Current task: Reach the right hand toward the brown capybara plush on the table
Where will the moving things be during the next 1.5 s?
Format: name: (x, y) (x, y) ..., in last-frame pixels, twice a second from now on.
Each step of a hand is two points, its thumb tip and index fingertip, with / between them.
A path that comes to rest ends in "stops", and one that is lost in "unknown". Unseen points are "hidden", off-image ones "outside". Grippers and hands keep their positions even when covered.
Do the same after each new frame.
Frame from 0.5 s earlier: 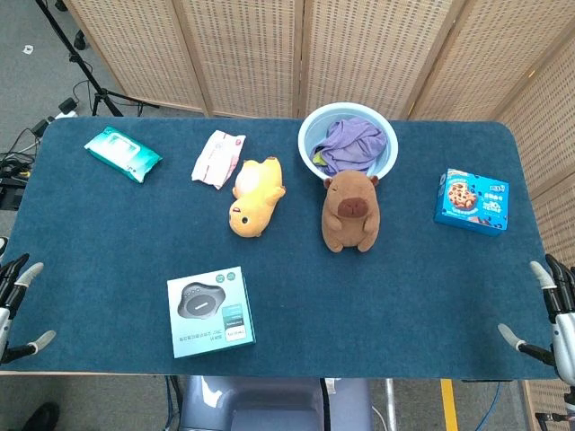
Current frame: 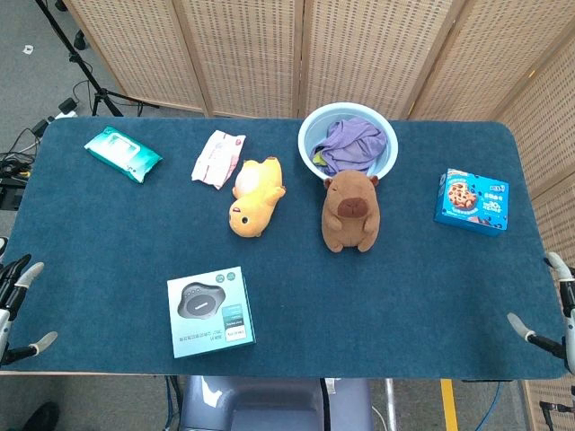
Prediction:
left robot hand: (56, 334)/(42, 264) (57, 326)/(41, 256) (57, 319)/(40, 250) (53, 315)/(34, 245)
right robot hand: (509, 315)/(549, 254) (494, 265)/(471, 218) (403, 246)/(373, 207) (367, 240)/(342, 202)

